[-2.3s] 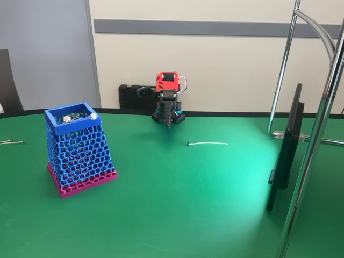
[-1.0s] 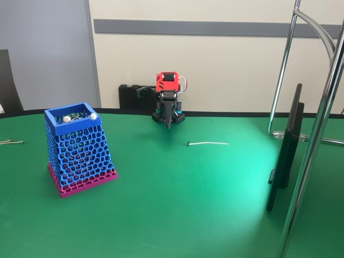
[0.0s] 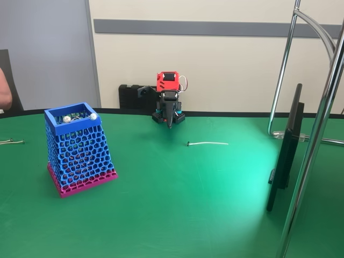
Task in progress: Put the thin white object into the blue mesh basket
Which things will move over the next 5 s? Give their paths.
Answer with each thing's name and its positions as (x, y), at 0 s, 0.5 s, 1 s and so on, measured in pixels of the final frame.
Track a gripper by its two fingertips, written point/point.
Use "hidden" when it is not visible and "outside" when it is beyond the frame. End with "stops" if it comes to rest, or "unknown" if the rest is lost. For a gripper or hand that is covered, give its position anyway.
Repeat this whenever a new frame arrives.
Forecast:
gripper: (169, 129)/(169, 129) (172, 127)/(172, 127) (181, 129)/(181, 129) (187, 130)/(188, 131) (191, 134)/(193, 136) (194, 137)/(195, 139) (192, 141)/(193, 143) (189, 142)/(191, 145) stops

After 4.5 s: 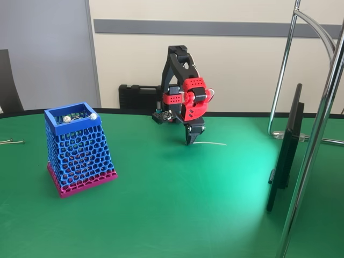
thin white stem with dark cap: (206, 143) (208, 140) (188, 126) (145, 100) (103, 83) (78, 84) (63, 93) (74, 109) hidden hidden hidden
gripper: (187, 144)/(188, 146) (188, 143)/(188, 144) (173, 131)/(173, 131) (126, 98)/(127, 98) (83, 65)/(83, 64) (63, 59)/(63, 59) (45, 63)/(45, 63) (58, 92)/(59, 92) (81, 98)/(84, 98) (105, 93)/(109, 93) (139, 94)/(142, 92)

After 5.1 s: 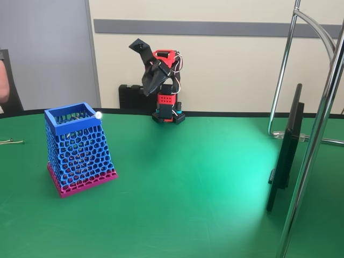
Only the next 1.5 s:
gripper: (144, 95)/(147, 93) (155, 104)/(155, 104) (159, 119)/(159, 119) (162, 125)/(162, 125)

